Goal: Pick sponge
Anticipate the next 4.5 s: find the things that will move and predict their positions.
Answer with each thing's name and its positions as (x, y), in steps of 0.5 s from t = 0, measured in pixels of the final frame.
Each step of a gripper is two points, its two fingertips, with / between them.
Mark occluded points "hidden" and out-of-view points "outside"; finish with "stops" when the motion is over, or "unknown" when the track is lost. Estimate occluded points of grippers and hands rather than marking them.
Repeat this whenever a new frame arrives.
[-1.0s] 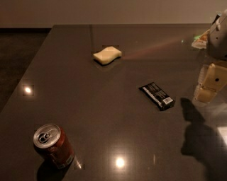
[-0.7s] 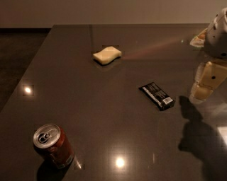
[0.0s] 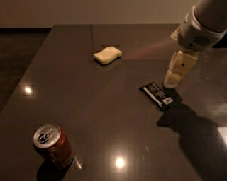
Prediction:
yellow sponge: (107, 55) (107, 55) (107, 55) (107, 55) (107, 55) (107, 55) (106, 56) (104, 57) (101, 57) (108, 47)
robot gripper: (168, 86)/(169, 78) (147, 75)/(149, 68) (130, 66)/(132, 59) (120, 63)/(123, 56) (111, 63)/(115, 55) (106, 66)/(110, 56) (104, 66)/(107, 56) (104, 65)/(104, 56) (103, 64)/(103, 55) (111, 54)/(111, 46)

